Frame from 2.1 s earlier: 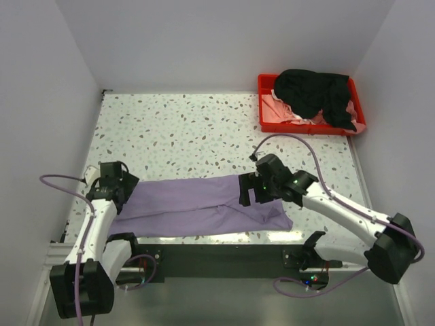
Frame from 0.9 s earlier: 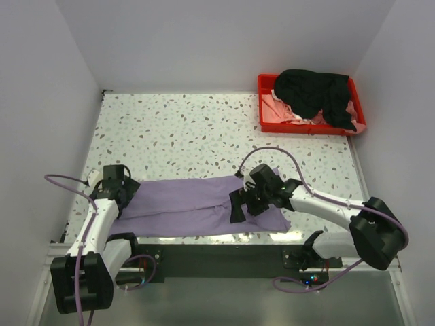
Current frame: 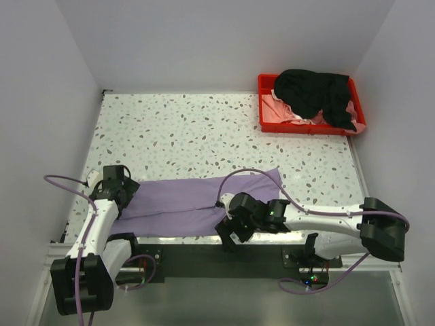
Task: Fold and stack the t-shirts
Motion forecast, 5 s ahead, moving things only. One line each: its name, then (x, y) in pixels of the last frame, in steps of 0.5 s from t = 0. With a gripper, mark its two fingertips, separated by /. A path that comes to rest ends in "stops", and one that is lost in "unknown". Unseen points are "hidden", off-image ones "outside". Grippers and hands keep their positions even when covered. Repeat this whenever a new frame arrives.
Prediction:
purple t-shirt: (202, 206) (202, 206) (190, 200) (185, 180) (193, 171) (204, 174) (204, 175) (204, 175) (205, 173) (210, 167) (210, 167)
robot's left gripper: (120, 210)/(133, 189) (141, 185)/(157, 170) (153, 200)/(172, 189) (158, 194)/(177, 184) (187, 185)/(206, 179) (204, 196)/(224, 191) (178, 200)/(200, 193) (163, 216)/(185, 207) (163, 216)/(186, 208) (165, 225)/(187, 218) (180, 232)/(186, 230)
robot's right gripper: (224, 248)/(238, 232) (242, 214)/(265, 212) (235, 195)/(257, 194) (216, 146)/(235, 143) (207, 122)/(224, 121) (203, 112)/(219, 113) (213, 104)/(233, 104) (201, 164)/(222, 159) (204, 173)/(224, 168) (210, 163)/(230, 158) (210, 160)/(230, 155)

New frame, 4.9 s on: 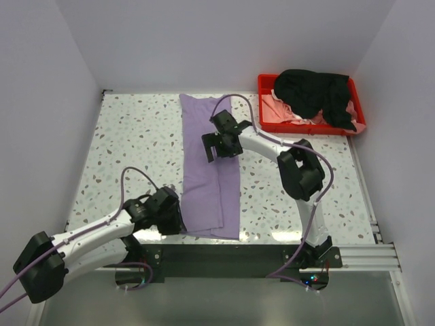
purple t-shirt: (210, 167) (210, 167) (208, 168) (208, 168) (208, 168) (207, 163) (207, 151) (207, 144) stops
robot's left gripper: (179, 232)/(186, 230) (186, 232)/(186, 232) (182, 238)/(182, 238) (182, 238)/(182, 238) (182, 239)/(182, 239) (187, 215)/(187, 215) (190, 177)/(190, 177) (190, 152)/(190, 152) (190, 147)/(190, 147) (189, 145)/(191, 144) (177, 148)/(196, 140)
robot's right gripper: (210, 161)/(230, 156) (226, 178)/(247, 173) (231, 239)/(250, 229) (229, 246)/(240, 240) (233, 242)/(233, 242) (228, 218)/(229, 218) (227, 178)/(227, 178) (226, 157)/(226, 157) (225, 150)/(225, 150) (226, 147)/(227, 147) (219, 148)/(239, 146)

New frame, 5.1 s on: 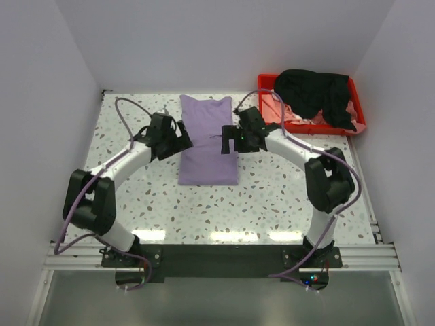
purple t-shirt: (207, 141) (207, 141) (207, 141) (207, 141) (210, 148) (217, 167) (218, 172) (216, 158) (214, 151) (212, 147) (214, 145)
robot's left gripper: (172, 154)/(192, 145) (167, 188)/(185, 179) (175, 185)/(183, 181) (183, 181)/(183, 181) (183, 181)/(183, 181) (189, 213)/(189, 213) (191, 214)/(191, 214) (187, 164)/(187, 164) (181, 134)/(181, 134) (183, 121)/(183, 121) (190, 119)/(191, 119)
robot's right gripper: (222, 152)/(243, 151) (231, 179)/(251, 179) (231, 181)/(248, 181) (232, 183)/(243, 184) (231, 187)/(231, 187) (244, 215)/(244, 215) (251, 214)/(251, 214) (249, 166)/(250, 166) (242, 140)/(242, 140) (239, 129)/(239, 129) (239, 127)/(240, 127)

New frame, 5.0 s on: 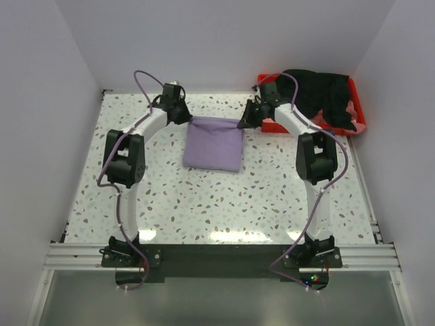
purple t-shirt: (214, 145) (214, 145) (214, 145) (214, 145) (214, 145) (207, 143) (167, 131) (129, 120) (125, 115) stops
robot's left gripper: (190, 119)/(191, 119) (186, 117)/(203, 111) (189, 136)/(207, 130) (181, 142)/(196, 138) (192, 143)/(196, 142) (188, 140)/(188, 140) (145, 128)/(145, 128) (107, 119)/(108, 119) (102, 116)/(103, 116) (83, 99)/(105, 99) (103, 101)/(128, 90)
robot's right gripper: (239, 126)/(240, 127) (227, 116)/(242, 122) (222, 137)/(239, 139) (238, 148)/(257, 147) (250, 159)/(270, 156) (253, 163)/(273, 159) (255, 161)/(277, 157) (258, 160)/(280, 157) (258, 159)/(280, 156) (258, 159)/(281, 156) (265, 156)/(289, 155)

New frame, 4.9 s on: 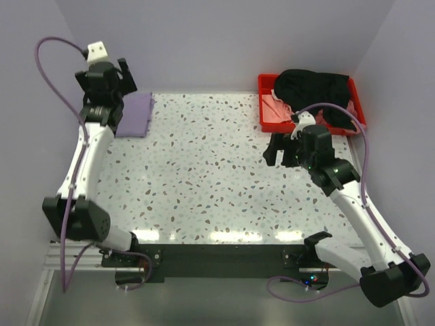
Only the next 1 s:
robot's left gripper: (97, 87)/(124, 79) (138, 173)/(159, 162) (137, 182)/(158, 171)
robot's right gripper: (264, 154)/(288, 152) (270, 180)/(293, 180) (275, 176)/(298, 178)

